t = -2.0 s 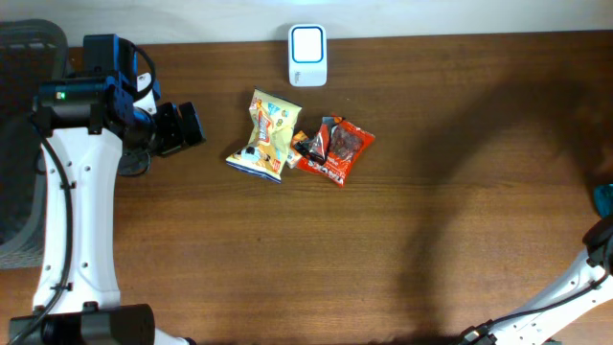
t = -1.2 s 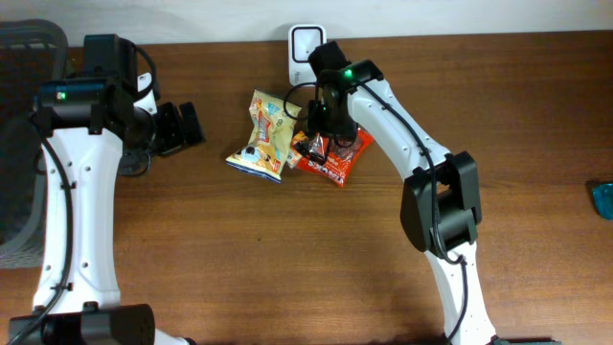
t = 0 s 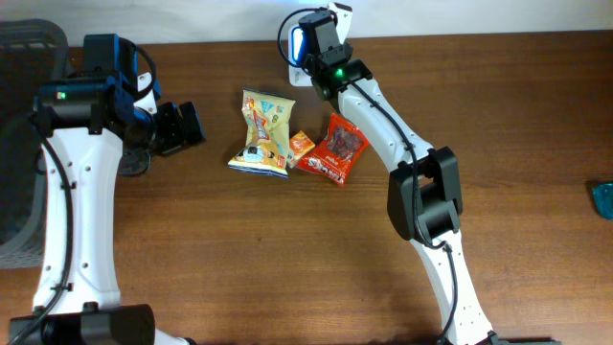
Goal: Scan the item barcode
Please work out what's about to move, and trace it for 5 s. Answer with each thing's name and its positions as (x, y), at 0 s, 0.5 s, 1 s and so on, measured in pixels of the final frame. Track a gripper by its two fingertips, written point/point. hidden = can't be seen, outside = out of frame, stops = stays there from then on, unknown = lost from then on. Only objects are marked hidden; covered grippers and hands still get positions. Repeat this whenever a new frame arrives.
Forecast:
small black and red packet: hidden (488, 78) (601, 172) stops
red snack bag: (336, 150) (336, 150) (336, 150) (336, 150) (336, 150) (337, 160) (357, 168) (356, 157) (356, 163) (348, 140) (334, 98)
robot's right gripper: (321, 42)/(321, 42) (509, 69)/(509, 69) outside (426, 77)/(459, 98) (299, 139)/(342, 145) (335, 155)/(364, 162) (356, 177)/(371, 178) (357, 150)/(362, 151) (342, 179)/(357, 181) (336, 149)/(336, 149) (297, 195)/(297, 195)

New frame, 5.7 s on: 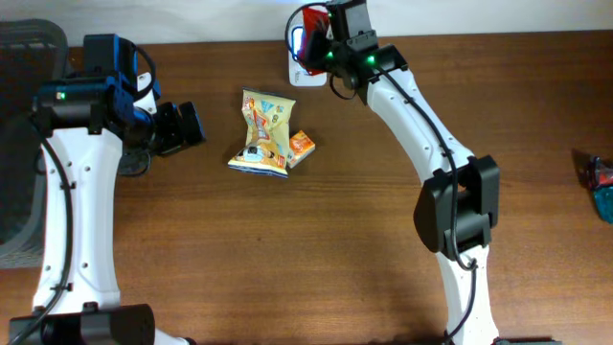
red snack bag: (315, 40) (314, 53) hidden hidden hidden (609, 176) stops
yellow snack bag: (263, 134) (263, 134) (263, 134) (263, 134) (263, 135) (266, 136) (293, 137) (355, 147) (367, 156) (368, 161) (328, 144)
small orange pack: (298, 149) (298, 149) (298, 149) (298, 149) (298, 149) (301, 147) (311, 144) stops
robot's right gripper: (311, 48)/(311, 48) (376, 41)/(376, 42) outside (527, 83)/(549, 110) (257, 121)/(296, 117) (259, 142)/(276, 139) (283, 122)/(283, 122) (379, 132)/(379, 132) (372, 153)/(414, 155) (369, 124)/(369, 124) (315, 149)/(315, 149)

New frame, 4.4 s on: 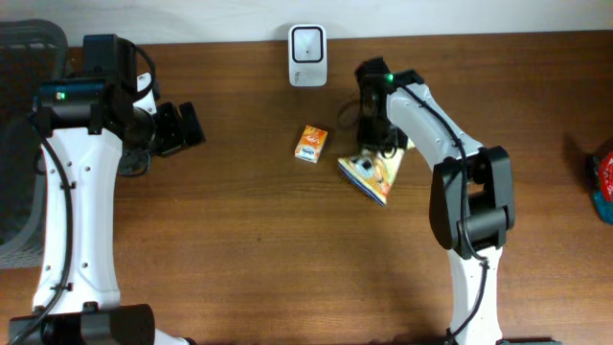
small black and red packet: (601, 172) (601, 172) (601, 172) (601, 172) (601, 172) (601, 172) hidden hidden (600, 158) stops
red snack bag: (609, 176) (609, 176) (609, 176) (609, 176) (609, 176) (609, 176) hidden (599, 182) (599, 188) stops
yellow snack bag: (377, 163) (332, 153) (312, 107) (290, 53) (283, 64) (327, 73) (552, 109) (590, 140) (561, 122) stops
small orange pack: (311, 144) (311, 144) (311, 144) (311, 144) (311, 144) (311, 144) (311, 144) (311, 144) (311, 144) (301, 140) (285, 133)
robot's right gripper: (381, 152)/(381, 152) (323, 153)/(323, 153) (310, 97)/(311, 97) (306, 41)/(306, 41) (289, 70)/(289, 70) (288, 52)/(288, 52) (598, 118)/(598, 118) (599, 124)/outside (341, 104)/(367, 113) (309, 146)/(325, 152) (292, 138)/(292, 139)

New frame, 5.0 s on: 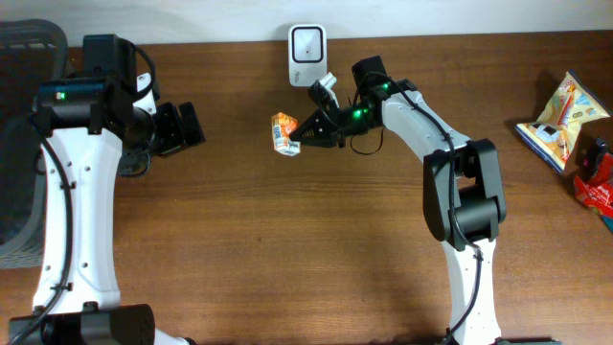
small orange pack: (285, 133) (290, 117) (305, 70) (319, 22) (563, 70) (587, 149) stops
robot's right gripper: (292, 139)/(292, 139) (292, 138)/(292, 138) (334, 50)/(334, 50) (323, 30)/(323, 30) (572, 91)/(573, 91) (571, 136)/outside (536, 111)/(596, 140) (502, 241)/(569, 259) (424, 207)/(477, 205) (434, 204)/(483, 203) (443, 203)/(493, 205)

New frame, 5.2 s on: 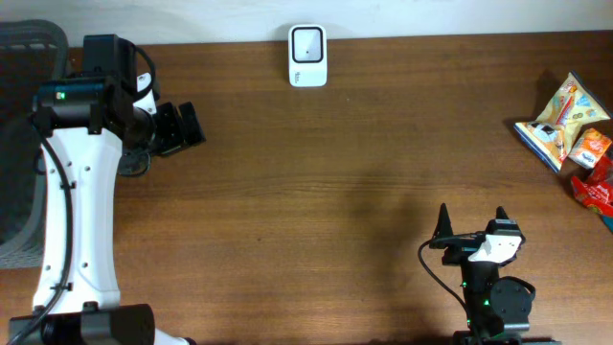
robot's left gripper: (154, 159)/(202, 136) (154, 159)/(202, 136) (154, 159)/(202, 136) (137, 169)/(188, 149) (158, 216)/(209, 215) (149, 209)/(203, 208) (148, 223)/(199, 216) stops

